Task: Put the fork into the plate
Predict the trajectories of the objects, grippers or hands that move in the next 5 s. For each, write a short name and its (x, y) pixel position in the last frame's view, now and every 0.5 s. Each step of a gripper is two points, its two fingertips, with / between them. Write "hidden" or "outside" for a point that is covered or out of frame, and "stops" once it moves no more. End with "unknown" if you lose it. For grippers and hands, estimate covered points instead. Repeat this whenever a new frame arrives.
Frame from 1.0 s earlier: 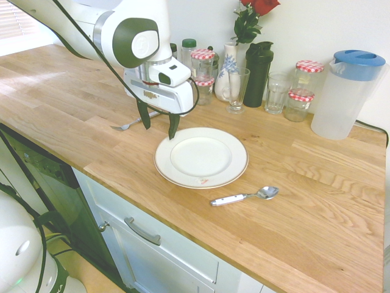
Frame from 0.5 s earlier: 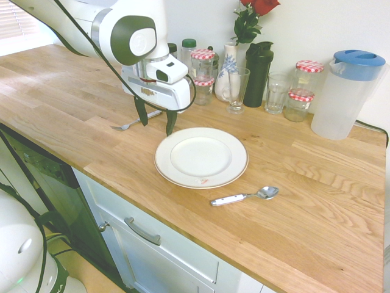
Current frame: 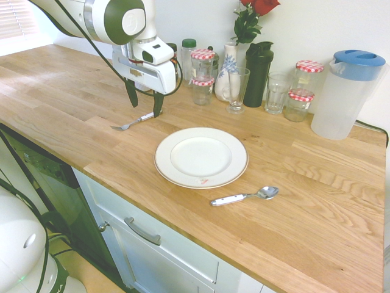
white-handled fork: (137, 121) (137, 121) (137, 121) (137, 121) (137, 121) (137, 121) (137, 120) (140, 113) (150, 117) (162, 127) (172, 143)
gripper: (156, 114)/(137, 105) (150, 114)/(135, 105) (154, 115)/(140, 107) (157, 118)/(144, 109) (158, 118)/(145, 110) (155, 116)/(147, 111) (152, 114)/(150, 113) (154, 111)/(153, 110) (164, 106)/(163, 106) (182, 118)/(182, 117) (196, 142)/(196, 142)

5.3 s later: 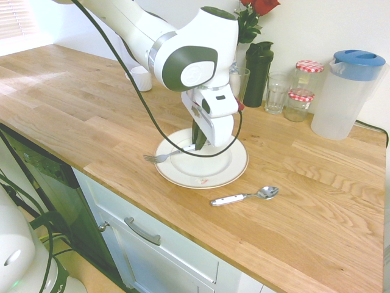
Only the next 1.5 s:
gripper: (199, 148)/(198, 147) (201, 152)/(201, 151) (202, 153)/(202, 152) (212, 154)/(206, 142)

